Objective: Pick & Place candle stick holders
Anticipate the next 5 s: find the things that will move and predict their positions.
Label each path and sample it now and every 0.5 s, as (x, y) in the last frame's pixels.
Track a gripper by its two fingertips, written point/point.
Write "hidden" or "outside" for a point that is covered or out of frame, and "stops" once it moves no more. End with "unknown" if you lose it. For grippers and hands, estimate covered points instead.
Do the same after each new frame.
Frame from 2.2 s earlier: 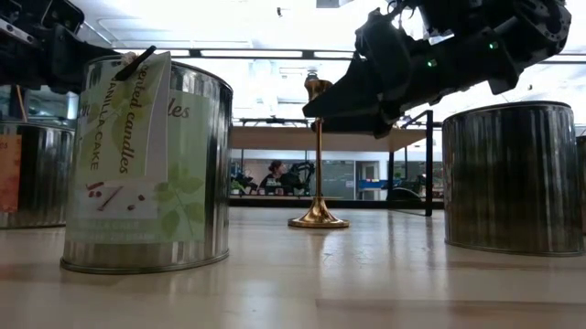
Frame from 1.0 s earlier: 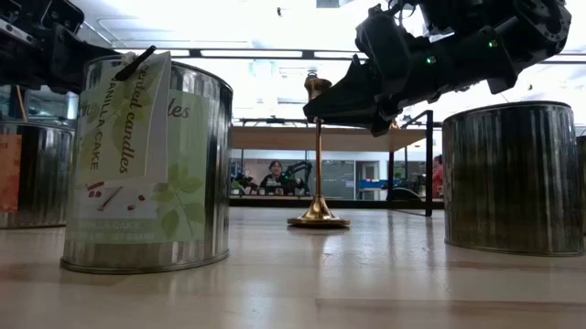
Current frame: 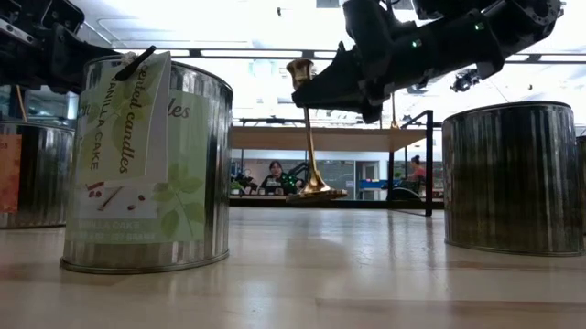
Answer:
gold candlestick holder: (309, 131) (305, 113) (303, 94) (312, 73) (308, 63) (294, 69) (297, 79) (306, 76) (323, 75) (337, 75) (342, 77)
robot's right gripper: (294, 97)/(295, 99) (294, 95)/(295, 97) (291, 58)/(293, 60) (309, 32)/(312, 34) (306, 39)/(309, 40) (284, 54)/(287, 55) (295, 65)/(298, 65) (305, 61)/(308, 62) (331, 57)/(334, 57) (336, 59)/(339, 60) (341, 59)/(344, 59)

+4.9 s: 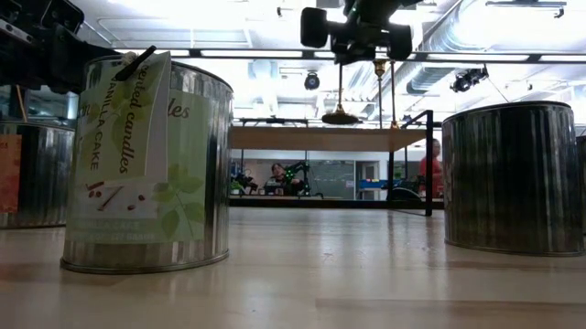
gold candlestick holder: (341, 77) (350, 79) (356, 84) (357, 88) (358, 90) stops
robot's right gripper: (339, 60)/(342, 60) (349, 63)/(352, 63) (353, 69)/(356, 69) (353, 75)/(356, 76) (356, 78)/(358, 78) (354, 78)/(357, 79) (351, 80)/(354, 81) (346, 81)/(358, 82) (334, 76)/(359, 81) (336, 67)/(358, 74) (389, 64)/(407, 76)

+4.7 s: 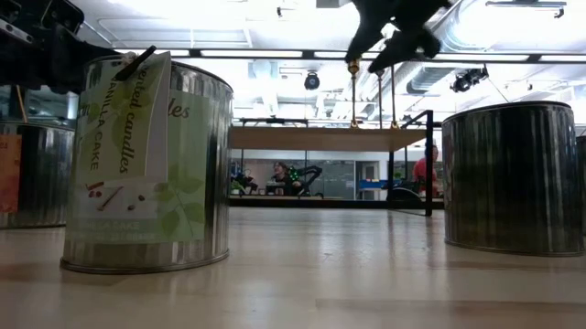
candle tin with brown label: (557, 185) (557, 185) (557, 185) (557, 185) (557, 185) (557, 185) (549, 184) (504, 183) (405, 183) (331, 184) (309, 184)
robot's right gripper: (348, 62)/(369, 70) (437, 72)/(452, 85) (567, 73)/(578, 85) outside outside outside outside (578, 192)/(538, 202) (438, 178)/(423, 185) (346, 146)/(344, 153) (359, 120)/(357, 132)

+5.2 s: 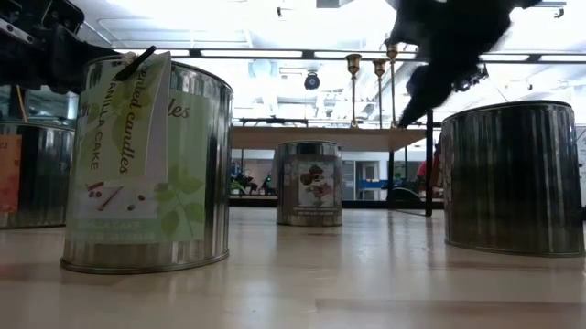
shiny silver candle tin: (512, 178) (512, 178) (512, 178) (481, 178) (449, 178) (338, 180) (268, 181) (255, 181) stops
robot's right gripper: (405, 111)/(396, 125) (577, 143)/(538, 161) outside outside (543, 176)/(485, 194) (368, 157)/(357, 162) (285, 144)/(291, 148) (317, 128)/(321, 135) (368, 109)/(378, 126) (424, 115)/(429, 135) (449, 101)/(442, 123)

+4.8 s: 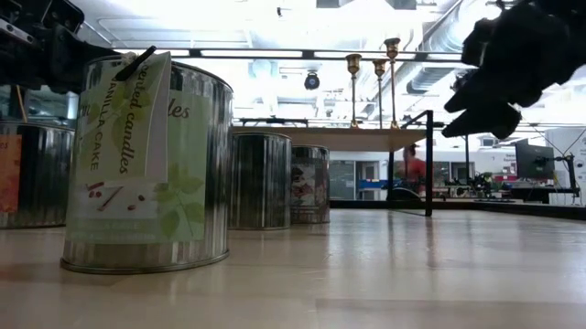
robot's left gripper: (130, 65)/(130, 65) (130, 65)/(130, 65) (130, 64)/(130, 64) (130, 64)/(130, 64) (130, 65)/(130, 65) (130, 65)/(130, 65) (130, 64)/(130, 64) (130, 64)/(130, 64) (149, 72)/(149, 72) (139, 100)/(147, 95) (116, 104)/(136, 105)
robot's right gripper: (444, 111)/(441, 132) (458, 89)/(446, 110) (464, 75)/(457, 82) (472, 83)/(472, 83) stops

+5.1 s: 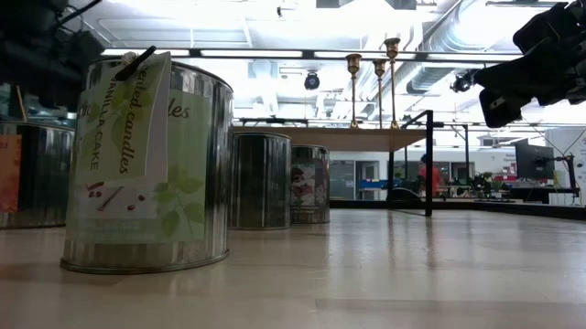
robot's left gripper: (120, 104)/(141, 106) (134, 115)/(157, 116) (149, 122)/(171, 122) (155, 122)/(165, 122) (157, 122)/(162, 122) (158, 122)/(160, 122) (157, 116)/(159, 116) (169, 79)/(170, 79) (184, 47)/(186, 47) (245, 28)/(247, 28) (295, 41)/(296, 41)

